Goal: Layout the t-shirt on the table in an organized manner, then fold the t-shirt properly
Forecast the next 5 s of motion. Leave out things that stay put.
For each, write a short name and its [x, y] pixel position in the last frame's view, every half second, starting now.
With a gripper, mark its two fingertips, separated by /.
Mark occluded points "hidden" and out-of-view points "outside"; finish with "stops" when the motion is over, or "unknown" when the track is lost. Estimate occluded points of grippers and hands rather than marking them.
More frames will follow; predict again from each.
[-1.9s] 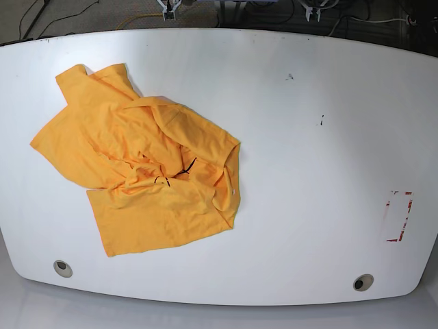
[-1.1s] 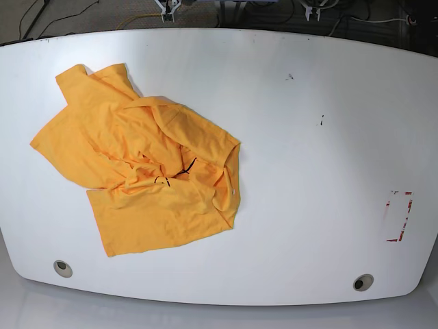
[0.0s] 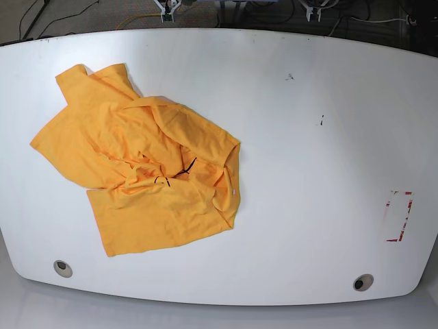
robot's left gripper: [311, 0]/outside outside outside [314, 0]/outside outside outside outside outside outside [372, 19]/[356, 15] [373, 50]/[357, 48]
robot's right gripper: [190, 0]/outside [190, 2]/[177, 1] [189, 5]/[177, 5] [188, 8]/[176, 7] outside outside outside outside outside [152, 6]/[134, 7] [152, 54]/[134, 55]

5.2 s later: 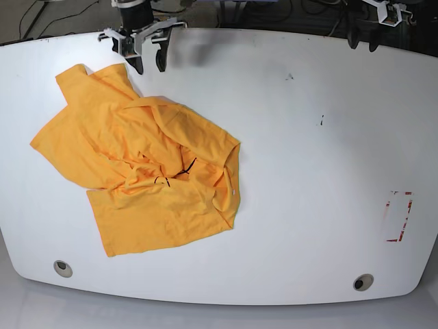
orange t-shirt: [142, 164] [142, 164] [142, 164] [142, 164] [142, 164] [142, 164] [141, 164] [141, 164] [140, 164] [140, 165] [146, 172]
robot's left gripper: [373, 52]/[356, 49] [368, 61]/[340, 56] [371, 70]/[340, 66] [371, 71]/[341, 66] [371, 71]/[341, 67] [371, 75]/[341, 71] [371, 77]/[340, 73] [371, 77]/[340, 73] [371, 79]/[340, 74] [357, 85]/[328, 78] [327, 102]/[298, 93]
robot's right gripper: [161, 71]/[143, 73] [193, 97]/[160, 108] [225, 117]/[192, 139] [253, 122]/[226, 147] [245, 130]/[222, 152] [239, 137]/[216, 157] [240, 140]/[218, 158] [228, 151]/[218, 157] [224, 149]/[223, 150] [230, 163]/[228, 164] [247, 226]/[245, 228]

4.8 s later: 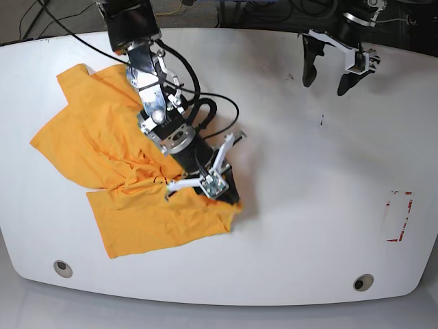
orange t-shirt: [139, 167] [157, 180] [238, 195] [253, 208] [268, 221] [251, 221] [247, 221] [248, 220] [249, 219] [242, 219] [235, 217]
robot's left gripper: [340, 95]/[310, 87] [308, 115]/[279, 104] [283, 131]/[255, 117] [286, 132]/[258, 119] [316, 141]/[287, 134] [332, 132]/[304, 129] [315, 124]/[289, 120] [310, 131]/[284, 129] [295, 135]/[293, 135] [312, 148]/[311, 148] [359, 159]/[358, 159]
robot's right gripper: [234, 197]/[232, 198] [260, 265]/[258, 266] outside outside outside outside outside outside outside outside outside

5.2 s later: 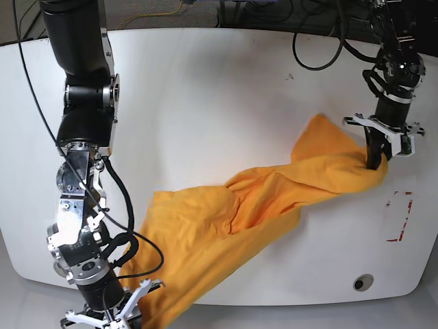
orange t-shirt: [238, 216] [254, 252] [260, 280] [263, 293] [236, 280] [231, 219] [234, 182] [241, 164] stops
robot's left gripper: [376, 172]/[374, 172] [411, 225]/[410, 225] outside outside [430, 261]/[429, 262] [401, 204]/[400, 204] [385, 149]/[384, 148] [385, 124]/[384, 124] [387, 115]/[378, 112] [403, 112]/[376, 105] [435, 120]/[408, 115]
robot's right gripper: outside outside outside outside outside [83, 259]/[81, 260] [97, 187]/[95, 188] [106, 155]/[103, 156] [132, 142]/[101, 151] [125, 149]/[92, 154] [115, 153]/[82, 156]

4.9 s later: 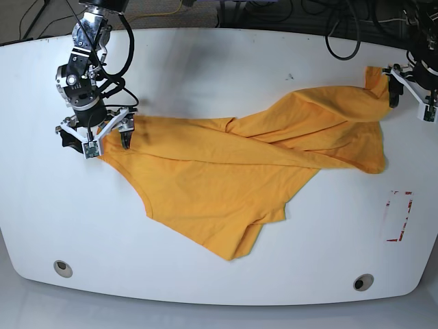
robot's left gripper: [425, 118]/[398, 112] outside/[426, 141] outside/[423, 175] outside/[414, 178] [436, 174]/[411, 175] [407, 169]/[383, 170] [389, 162]/[366, 163] [379, 168]/[357, 169] [360, 174]/[354, 174] [359, 169]/[358, 169] [375, 160]/[374, 160]
robot's right gripper: [121, 151]/[88, 155] [106, 153]/[75, 152] [116, 156]/[86, 155] [115, 155]/[97, 152] [108, 154]/[101, 154] [106, 154]/[104, 154] [114, 155]/[112, 154] [114, 155]/[112, 154] [114, 155]/[112, 154] [114, 155]/[112, 155] [101, 158]/[99, 157]

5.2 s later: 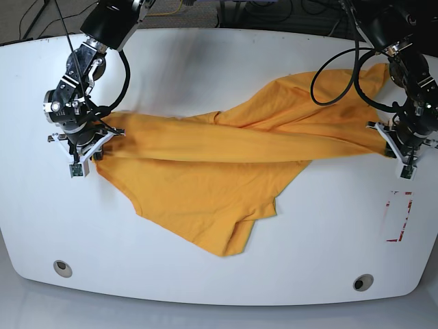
orange t-shirt: [241, 152] [256, 156] [278, 181] [293, 233] [278, 280] [250, 285] [255, 254] [251, 216] [247, 178] [247, 151] [250, 146]
robot's left gripper: [392, 159]/[390, 158] [410, 187]/[409, 187] [416, 228]/[415, 228] outside outside outside [431, 276]/[429, 276] [416, 175]/[415, 175] [409, 116]/[408, 116] [408, 100]/[407, 99] [419, 101]/[398, 95]
robot's right gripper: [96, 160]/[94, 160] [99, 170]/[97, 170] [92, 201]/[90, 201] [85, 271]/[83, 272] outside outside [83, 243]/[80, 244] [103, 163]/[100, 163] [110, 125]/[108, 126] [120, 111]/[106, 116] [127, 107]/[103, 113]

